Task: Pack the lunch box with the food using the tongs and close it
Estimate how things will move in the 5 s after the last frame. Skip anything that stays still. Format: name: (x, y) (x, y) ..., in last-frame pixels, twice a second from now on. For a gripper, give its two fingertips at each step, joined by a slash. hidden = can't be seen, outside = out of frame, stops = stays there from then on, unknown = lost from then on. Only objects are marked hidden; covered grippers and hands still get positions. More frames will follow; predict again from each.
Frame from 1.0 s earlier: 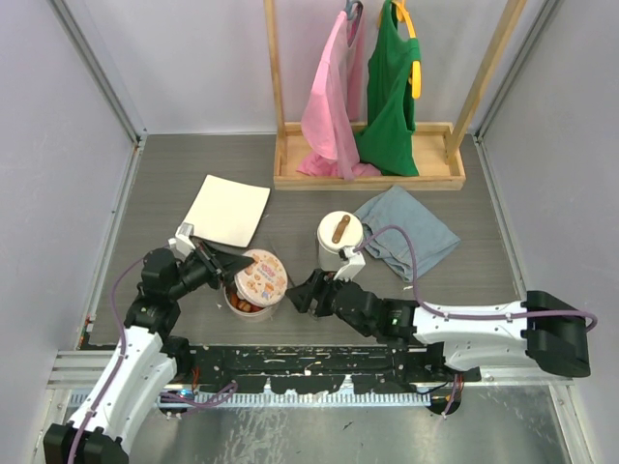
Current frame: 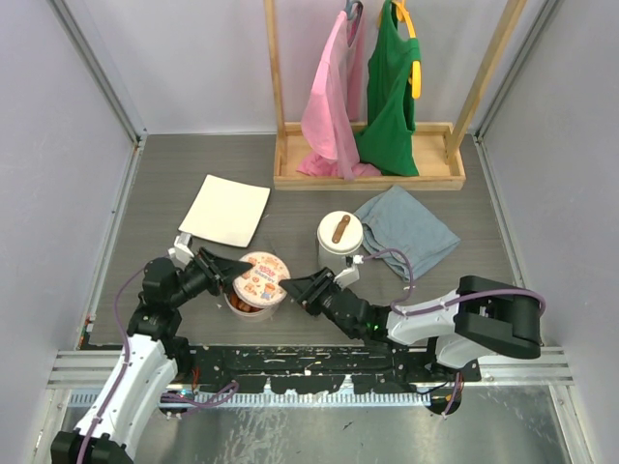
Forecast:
round cartoon-printed lid: (261, 278) (255, 285) (253, 286) (250, 286) (247, 286) (250, 282) (253, 280) (255, 280) (257, 279) (257, 283) (257, 289)
robot's left gripper: (250, 268)/(250, 264) (237, 282)/(243, 275) (229, 288)/(238, 280) (218, 285)/(233, 274) (217, 291)/(231, 280) (223, 285)/(232, 278) (231, 283)/(236, 278) (219, 286)/(231, 275) (233, 272)/(245, 263) (234, 273)/(243, 266) (232, 284)/(242, 276)
robot's right gripper: (281, 281)/(286, 286) (275, 284)/(282, 289) (270, 288)/(281, 294) (266, 287)/(278, 293) (260, 285)/(275, 291) (259, 285)/(278, 289) (263, 286)/(284, 289) (274, 274)/(297, 277) (274, 271)/(290, 273) (274, 272)/(286, 274) (273, 294)/(289, 297)

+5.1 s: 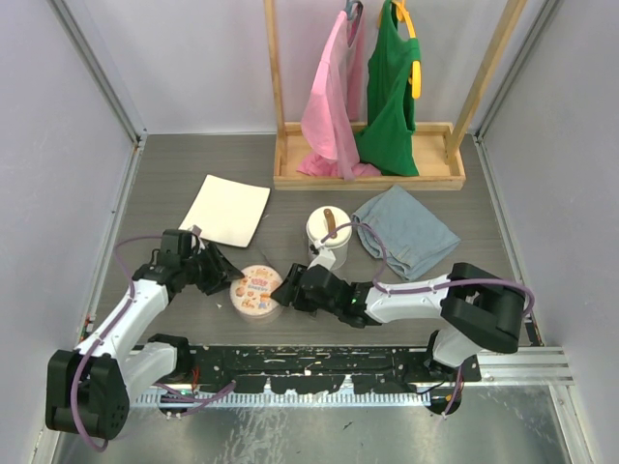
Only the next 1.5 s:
robot's left gripper: (232, 284)/(242, 276) (230, 287)/(241, 279) (196, 251)/(224, 234) (135, 211)/(174, 193)
robot's right gripper: (273, 294)/(287, 297) (281, 288)/(298, 290) (308, 250)/(338, 240) (439, 158)/(480, 170)

